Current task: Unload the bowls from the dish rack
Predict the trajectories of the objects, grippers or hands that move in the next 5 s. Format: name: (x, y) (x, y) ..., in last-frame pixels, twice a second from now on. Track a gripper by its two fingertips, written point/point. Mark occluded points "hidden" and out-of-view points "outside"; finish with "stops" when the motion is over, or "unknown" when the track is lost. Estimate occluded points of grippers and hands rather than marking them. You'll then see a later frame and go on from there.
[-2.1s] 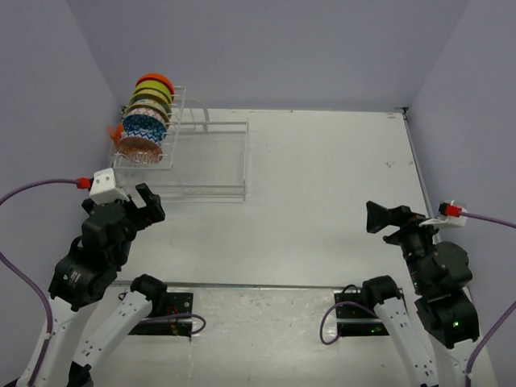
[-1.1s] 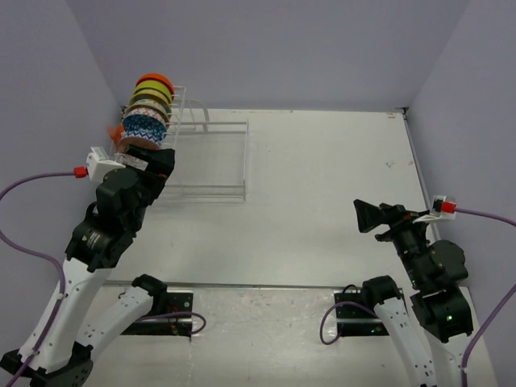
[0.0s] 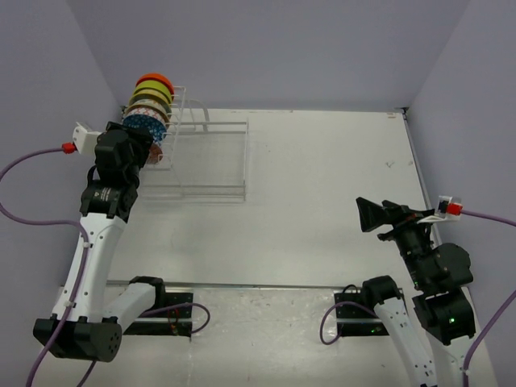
orange-patterned bowl with blue zigzag outside: (140, 148) (140, 148) (139, 146) (135, 143) (130, 146) (145, 142) (231, 166) (294, 205) (308, 219) (309, 217) (322, 171)
robot's left gripper: (138, 148)/(145, 130) (139, 138)/(140, 133) (142, 134)/(142, 133) (135, 133)/(136, 133) (138, 133)/(139, 133) (141, 137)/(141, 137) (270, 171)/(270, 171) (296, 236)/(296, 236) (305, 244)/(305, 244) (303, 240)/(303, 242) (251, 170)/(276, 194)
robot's right gripper: (359, 197)/(384, 199) (360, 196)/(384, 199) (360, 196)/(384, 199) (361, 197)/(386, 199) (361, 197)/(386, 199) (358, 193)/(383, 195) (338, 164)/(365, 164) (322, 190)/(344, 188) (307, 213)/(322, 209) (319, 215)/(320, 214) (338, 172)/(339, 172)

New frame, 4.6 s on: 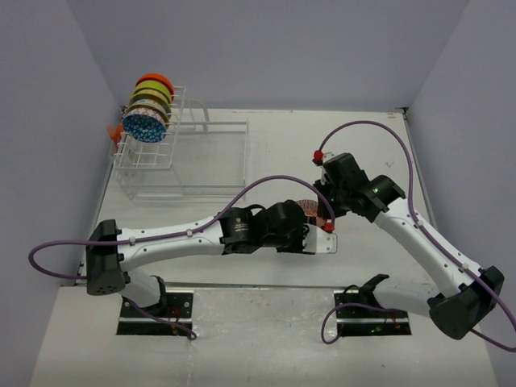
orange-patterned bowl with blue zigzag outside: (309, 217) (321, 169) (312, 148) stops
robot's left gripper: (303, 229)/(303, 242) (233, 159)/(262, 177) (161, 133)/(199, 132) (138, 124)/(175, 117) (139, 126)/(168, 109) (139, 132)/(151, 106) (143, 128)/(148, 108) (140, 123)/(143, 112) (140, 118)/(141, 111) (140, 113)/(141, 110) (142, 112)/(143, 110)
robot's right gripper: (320, 213)/(321, 213) (336, 167)/(337, 167) (325, 150)/(325, 151) (323, 149)/(328, 152) (321, 138)/(343, 150) (318, 175)/(337, 178) (318, 187)/(336, 186) stops

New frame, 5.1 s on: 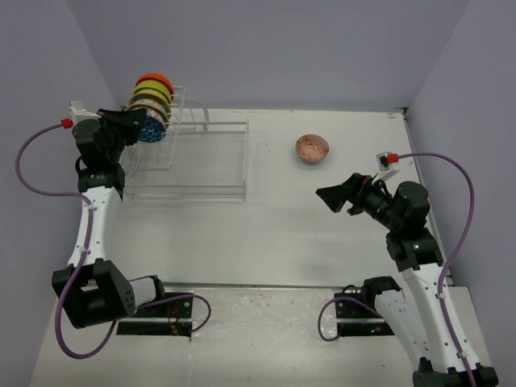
blue floral bowl with red-and-white outside: (145, 125) (144, 124) (143, 123) (141, 123) (139, 120) (138, 116) (144, 117) (233, 144) (290, 194) (294, 196) (300, 182)
robot's left gripper: (143, 112)/(143, 110) (143, 113)/(143, 111) (143, 112)/(143, 111) (141, 113)/(141, 113) (142, 113)/(142, 112) (144, 113)/(144, 113) (154, 119)/(154, 119) (237, 151)/(237, 151) (299, 222)/(300, 222) (302, 219)/(302, 219) (276, 178)/(295, 208)
robot's right gripper: (318, 190)/(337, 189) (318, 190)/(337, 189) (319, 190)/(337, 189) (318, 191)/(337, 190) (318, 190)/(336, 189) (316, 188)/(334, 187) (317, 179)/(335, 178) (307, 160)/(327, 155) (316, 169)/(343, 167) (309, 201)/(314, 200) (319, 184)/(319, 184)

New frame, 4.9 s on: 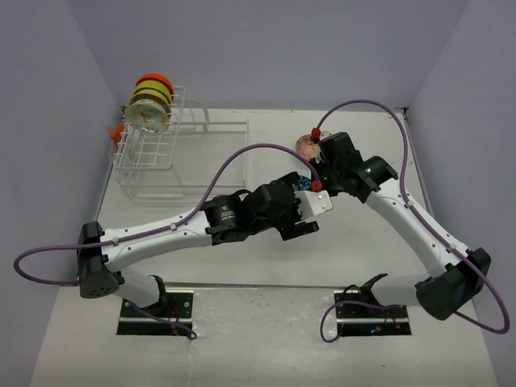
blue floral bowl with red-and-white outside: (297, 190) (308, 157) (315, 133) (313, 138) (311, 144) stops
robot's left gripper: (291, 189)/(303, 220) (164, 143)/(204, 146) (151, 160)/(190, 162) (140, 158)/(179, 156) (146, 156)/(184, 155) (147, 153)/(185, 153) (148, 152)/(186, 151) (146, 150)/(182, 145) (127, 121)/(151, 98) (141, 124)/(151, 98) (139, 120)/(144, 97)
robot's right gripper: (312, 192)/(313, 192) (335, 155)/(336, 156) (329, 140)/(330, 140) (326, 141)/(328, 142) (324, 147)/(326, 148) (322, 145)/(329, 148) (329, 145)/(330, 145) (326, 145)/(333, 147) (325, 112)/(351, 120) (312, 169)/(329, 169) (320, 189)/(337, 181)

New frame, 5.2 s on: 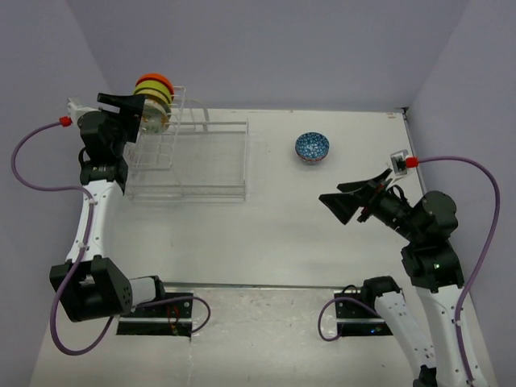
cream bowl with orange flowers: (148, 116) (148, 116) (148, 116) (148, 116) (148, 116) (148, 116) (147, 115) (144, 111) (146, 107) (157, 95) (246, 159)
robot's left gripper: (138, 117)/(142, 96) (139, 113)/(142, 97) (144, 111)/(145, 103) (145, 106)/(146, 103) (143, 108)/(144, 101) (145, 103)/(146, 100) (147, 106)/(147, 104) (145, 104)/(145, 104) (143, 108)/(143, 108) (156, 99)/(156, 98) (255, 167)/(255, 167)
robot's right gripper: (321, 195)/(338, 185) (322, 197)/(338, 187) (322, 198)/(339, 187) (322, 199)/(339, 188) (322, 199)/(339, 188) (321, 200)/(339, 190) (322, 200)/(339, 190) (323, 201)/(340, 191) (323, 201)/(341, 191) (322, 198)/(340, 189) (332, 171)/(354, 168)

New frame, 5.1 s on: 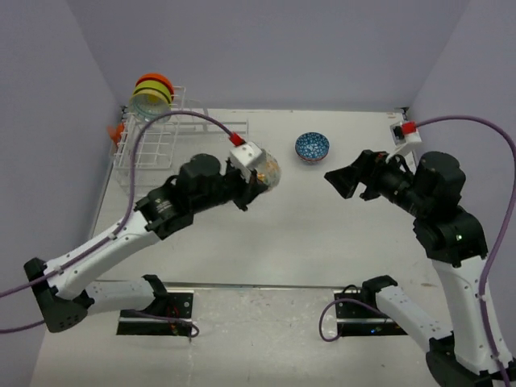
cream bowl with orange flowers: (261, 171) (291, 223) (295, 218) (296, 199) (285, 187) stops
robot's left gripper: (268, 186)/(268, 186) (291, 245)/(291, 245) (294, 246)/(294, 246) (244, 180)/(272, 201) (162, 157)/(198, 152) (136, 117)/(173, 102) (132, 118)/(140, 93) (137, 106)/(135, 82) (143, 101)/(143, 80) (147, 92)/(147, 90) (148, 91)/(148, 89)
robot's right gripper: (326, 173)/(349, 170) (303, 204)/(326, 198) (302, 222)/(303, 222) (317, 192)/(318, 192) (299, 189)/(300, 190) (294, 182)/(308, 188) (304, 172)/(325, 176) (303, 195)/(321, 193) (302, 197)/(321, 195) stops

